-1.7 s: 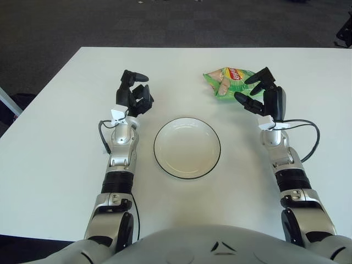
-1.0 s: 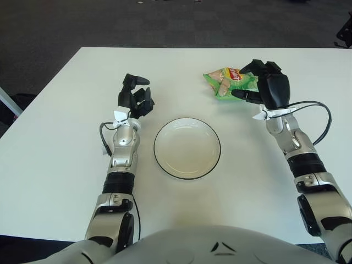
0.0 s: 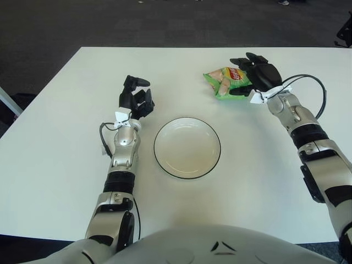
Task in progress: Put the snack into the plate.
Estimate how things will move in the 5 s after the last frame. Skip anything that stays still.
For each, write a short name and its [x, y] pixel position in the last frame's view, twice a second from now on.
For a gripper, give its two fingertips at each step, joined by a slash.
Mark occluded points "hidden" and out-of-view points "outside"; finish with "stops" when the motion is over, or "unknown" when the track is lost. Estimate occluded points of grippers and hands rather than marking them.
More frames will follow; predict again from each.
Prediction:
green Lay's chip bag: [238, 84] [238, 84] [238, 84] [238, 84] [238, 84] [238, 84] [237, 85] [235, 89] [233, 96] [233, 99] [233, 100]
right gripper: [230, 92]/[230, 60] [230, 86]/[232, 53] [229, 84]/[230, 53] [226, 86]/[227, 57] [226, 89]/[227, 63] [226, 92]/[227, 68] [227, 97]/[227, 72] [231, 106]/[226, 79] [237, 116]/[226, 86] [240, 114]/[229, 84] [242, 111]/[232, 81]

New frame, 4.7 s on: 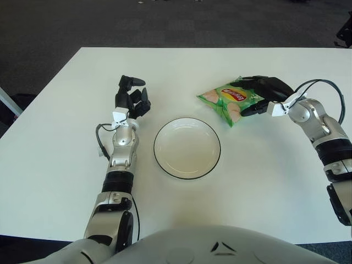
green Lay's chip bag: [233, 100] [233, 100] [233, 100] [230, 96] [229, 95] [229, 95] [230, 94] [231, 94] [228, 94] [219, 86] [210, 89]
right gripper: [241, 114]/[230, 84] [242, 109]/[234, 79] [241, 114]/[231, 87] [235, 112]/[225, 85] [233, 109]/[225, 84] [233, 105]/[227, 84] [233, 104]/[228, 84] [235, 106]/[232, 84] [236, 103]/[231, 80] [233, 97]/[224, 71] [227, 100]/[215, 74]

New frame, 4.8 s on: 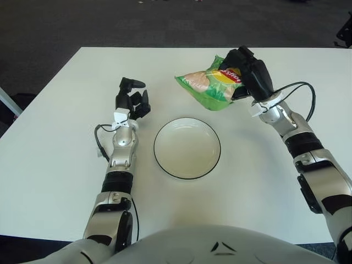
green Lay's chip bag: [213, 83] [205, 99] [200, 117] [198, 129] [199, 132] [205, 138] [208, 137] [213, 137] [212, 137] [208, 137] [202, 137]
right gripper: [230, 96]/[219, 69] [223, 106]/[210, 83] [222, 117]/[204, 98] [221, 125]/[199, 109] [221, 126]/[196, 112] [222, 133]/[184, 99] [225, 131]/[188, 89] [232, 130]/[194, 88] [229, 131]/[192, 87] [224, 132]/[188, 87] [218, 135]/[181, 90]

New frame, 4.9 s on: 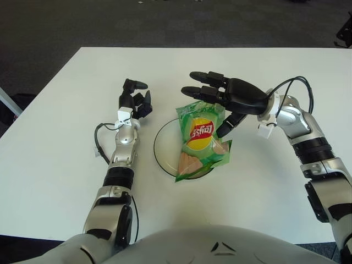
right gripper: [218, 135]/[181, 90] [217, 134]/[180, 91] [215, 130]/[175, 97] [226, 122]/[186, 87] [237, 113]/[197, 77] [241, 104]/[212, 65] [244, 95]/[228, 52] [230, 87]/[228, 64] [245, 69]/[228, 64] [246, 74]/[228, 75] [244, 84]/[229, 89]

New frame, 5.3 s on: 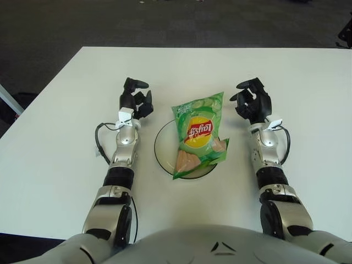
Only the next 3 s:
left gripper: [150, 90]/[148, 86] [153, 90]/[152, 84] [155, 90]/[154, 85] [156, 90]/[155, 86] [157, 90]/[156, 87] stops
right gripper: [239, 94]/[230, 100] [244, 93]/[243, 86] [242, 92]/[241, 87] [240, 91]/[240, 89] [238, 91]/[240, 91] [240, 94]/[241, 95] [239, 94]/[240, 94]

